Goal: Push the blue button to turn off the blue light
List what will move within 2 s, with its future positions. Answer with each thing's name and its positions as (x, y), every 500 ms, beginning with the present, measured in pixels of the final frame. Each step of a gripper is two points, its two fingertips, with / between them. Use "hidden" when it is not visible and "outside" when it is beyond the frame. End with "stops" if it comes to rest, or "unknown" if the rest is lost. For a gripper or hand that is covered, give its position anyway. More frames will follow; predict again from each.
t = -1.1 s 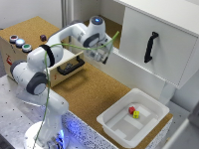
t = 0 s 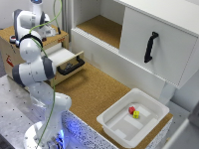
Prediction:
white robot gripper: (40, 42)/(42, 41) (32, 39)/(34, 39) (25, 37)/(26, 36) (23, 37)/(24, 36) (22, 40)/(24, 39)

